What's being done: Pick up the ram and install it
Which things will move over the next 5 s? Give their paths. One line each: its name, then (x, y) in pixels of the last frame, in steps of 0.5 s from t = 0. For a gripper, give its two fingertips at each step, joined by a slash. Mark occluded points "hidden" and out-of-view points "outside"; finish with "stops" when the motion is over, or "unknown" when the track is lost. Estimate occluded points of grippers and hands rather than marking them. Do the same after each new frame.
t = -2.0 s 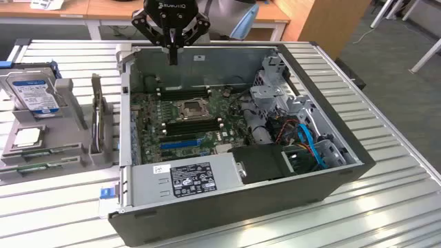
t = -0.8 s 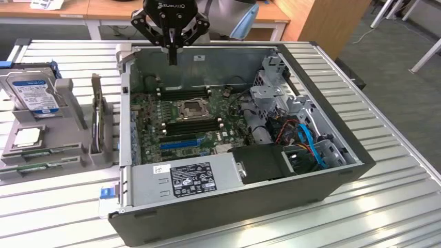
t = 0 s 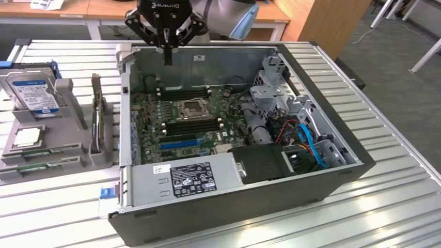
black robot gripper: (166, 65)/(170, 65) (161, 65)/(165, 65) (157, 65)/(161, 65) (152, 65)/(156, 65) (146, 66)/(150, 66) (139, 66)/(143, 66) (131, 66)/(136, 66) (124, 66)/(129, 66) (117, 66)/(122, 66) (110, 67)/(115, 66) (103, 67)/(108, 67)

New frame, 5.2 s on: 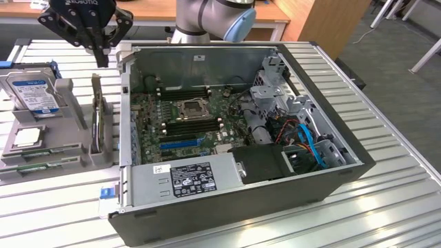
black robot gripper: (101, 67)/(105, 67) (96, 67)/(101, 67) (92, 67)/(97, 67) (88, 67)/(93, 67) (84, 67)/(89, 67) (80, 68)/(85, 68) (75, 68)/(80, 68) (69, 68)/(74, 68) (63, 68)/(68, 68) (57, 69)/(63, 68) (51, 69)/(57, 68)

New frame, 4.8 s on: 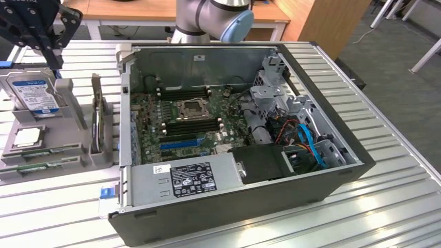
black robot gripper: (54, 69)/(59, 68) (47, 69)/(53, 68) (40, 69)/(46, 69) (33, 70)/(39, 69) (25, 70)/(30, 69) (17, 70)/(23, 69) (11, 70)/(17, 70) (5, 70)/(11, 70) stops

